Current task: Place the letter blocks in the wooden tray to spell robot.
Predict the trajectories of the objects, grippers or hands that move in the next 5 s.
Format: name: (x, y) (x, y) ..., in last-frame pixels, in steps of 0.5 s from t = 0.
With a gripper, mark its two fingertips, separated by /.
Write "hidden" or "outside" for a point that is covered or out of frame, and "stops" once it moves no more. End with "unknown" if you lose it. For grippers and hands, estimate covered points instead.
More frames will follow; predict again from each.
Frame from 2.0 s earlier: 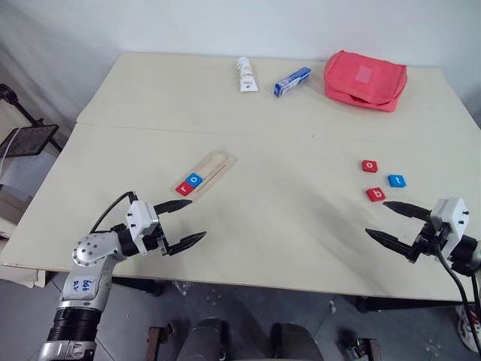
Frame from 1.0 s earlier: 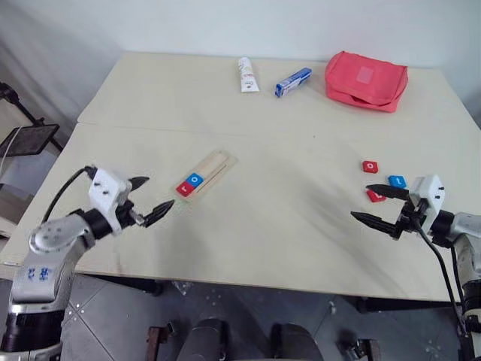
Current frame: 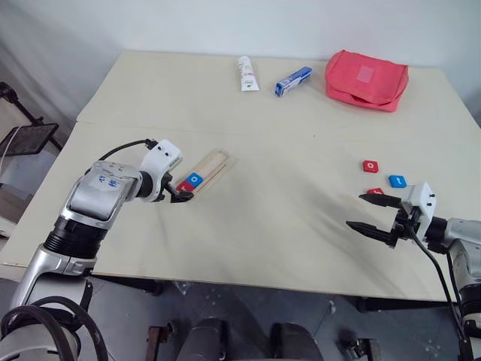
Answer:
wooden tray: (204, 176) (204, 176) (204, 176) (204, 176) (204, 176) (242, 191) (288, 209) (305, 223) (304, 224) stops
red letter r block: (185, 189) (185, 189) (185, 189) (185, 189) (185, 188) (219, 196) (260, 206) (274, 217) (273, 214) stops
blue letter o block: (195, 180) (195, 180) (195, 180) (195, 180) (195, 180) (231, 191) (275, 205) (289, 219) (288, 217) stops
left gripper: (173, 177)/(194, 196) (175, 176)/(196, 195) (177, 176)/(198, 195) (179, 179)/(201, 198) (180, 182)/(198, 197) (216, 190)/(228, 208) (260, 199)/(264, 221) (277, 210)/(277, 233) (279, 197)/(279, 227) (263, 150)/(268, 189) (232, 189)/(235, 226)
right gripper: (358, 196)/(346, 222) (359, 199)/(346, 224) (358, 197)/(346, 222) (361, 198)/(347, 223) (361, 198)/(347, 222) (380, 205)/(363, 231) (404, 215)/(382, 243) (411, 220)/(387, 246) (407, 214)/(383, 240) (419, 197)/(386, 208) (414, 201)/(377, 206)

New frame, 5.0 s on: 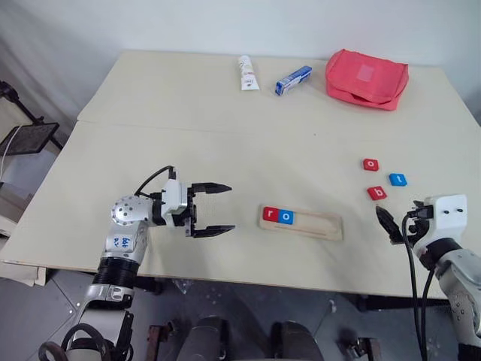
red letter b block: (377, 193) (375, 193) (375, 192) (374, 192) (374, 192) (372, 199) (371, 206) (368, 217) (364, 224) stops
left gripper: (232, 189)/(235, 226) (231, 195)/(233, 232) (230, 196)/(232, 233) (230, 196)/(231, 234) (228, 199)/(231, 235) (227, 199)/(229, 236) (226, 200)/(226, 237) (225, 200)/(224, 237) (226, 200)/(225, 237) (225, 204)/(224, 243) (222, 211)/(223, 250)
right gripper: (414, 201)/(377, 206) (412, 201)/(374, 205) (416, 198)/(378, 202) (413, 193)/(376, 198) (395, 186)/(363, 193) (390, 197)/(362, 201) (384, 207)/(362, 209) (377, 220)/(359, 219) (377, 225)/(354, 223) (369, 211)/(350, 230) (364, 208)/(357, 237)

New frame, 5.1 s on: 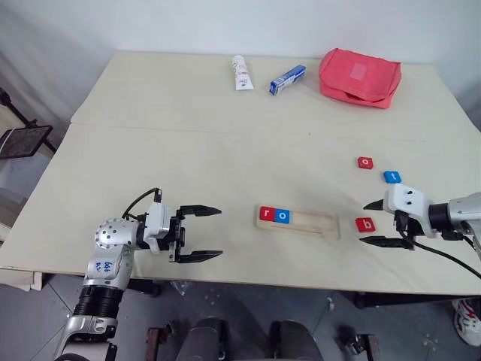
red letter b block: (365, 225) (363, 221) (355, 205) (330, 203) (301, 214) (299, 217) stops
right gripper: (363, 208)/(359, 239) (357, 212)/(356, 229) (348, 197)/(345, 213) (324, 194)/(320, 209) (294, 205)/(292, 221) (291, 206)/(290, 226) (294, 200)/(292, 232) (346, 196)/(332, 221) (401, 191)/(374, 207) (416, 185)/(384, 199) (405, 174)/(373, 183)

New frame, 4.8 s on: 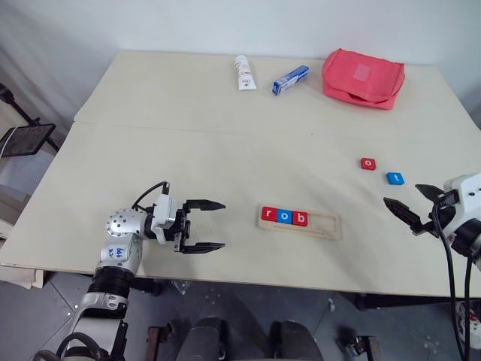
red letter o block: (368, 164) (365, 162) (362, 162) (361, 165) (372, 179) (372, 211) (367, 220) (365, 221) (367, 221) (361, 213) (328, 220)
right gripper: (415, 185)/(383, 198) (390, 156)/(357, 162) (377, 162)/(346, 164) (370, 165)/(353, 165) (381, 180)/(363, 180) (382, 212)/(364, 211) (384, 220)/(353, 224) (379, 210)/(357, 230) (368, 209)/(355, 232) (360, 204)/(352, 218) (326, 210)/(321, 226)

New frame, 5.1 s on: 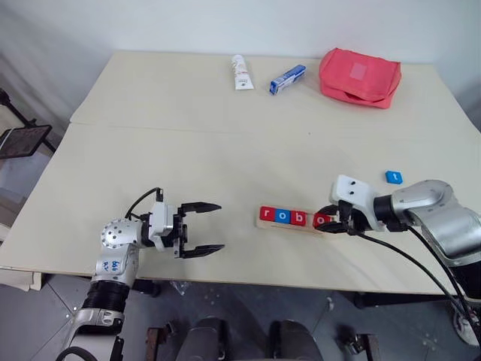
red letter o block: (322, 221) (316, 217) (314, 220) (314, 220) (314, 220) (313, 219) (312, 219) (311, 219) (312, 220) (313, 220) (308, 219)
left gripper: (222, 208)/(225, 245) (220, 210)/(225, 248) (222, 208)/(227, 246) (224, 208)/(228, 246) (224, 209)/(229, 246) (223, 209)/(228, 247) (224, 208)/(229, 245) (224, 208)/(229, 246) (225, 209)/(227, 247) (226, 211)/(226, 249) (219, 221)/(219, 260)
right gripper: (319, 211)/(315, 228) (313, 207)/(310, 223) (309, 206)/(307, 238) (319, 215)/(317, 230) (323, 221)/(322, 225) (320, 220)/(319, 223) (323, 220)/(322, 223) (328, 218)/(326, 222) (365, 209)/(353, 213) (422, 196)/(388, 197) (410, 176)/(376, 177)

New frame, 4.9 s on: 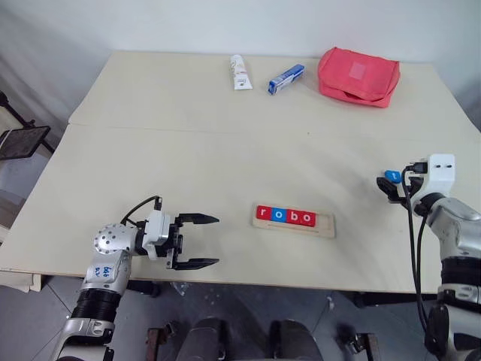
blue letter t block: (392, 177) (392, 176) (395, 177) (386, 192) (376, 217) (371, 226) (371, 228) (371, 228) (369, 231) (347, 216) (330, 217)
left gripper: (219, 220)/(219, 260) (216, 221)/(218, 261) (217, 215)/(220, 254) (217, 213)/(218, 251) (223, 210)/(223, 249) (225, 210)/(224, 249) (226, 213)/(226, 251) (225, 215)/(226, 254) (222, 215)/(224, 254) (225, 213)/(228, 252) (224, 213)/(228, 251)
right gripper: (411, 178)/(377, 178) (405, 171)/(371, 172) (402, 175)/(379, 174) (393, 190)/(373, 189) (385, 216)/(365, 213) (383, 223)/(355, 219) (391, 211)/(358, 221) (378, 214)/(361, 239) (368, 222)/(363, 240) (346, 208)/(341, 224) (329, 209)/(325, 224)

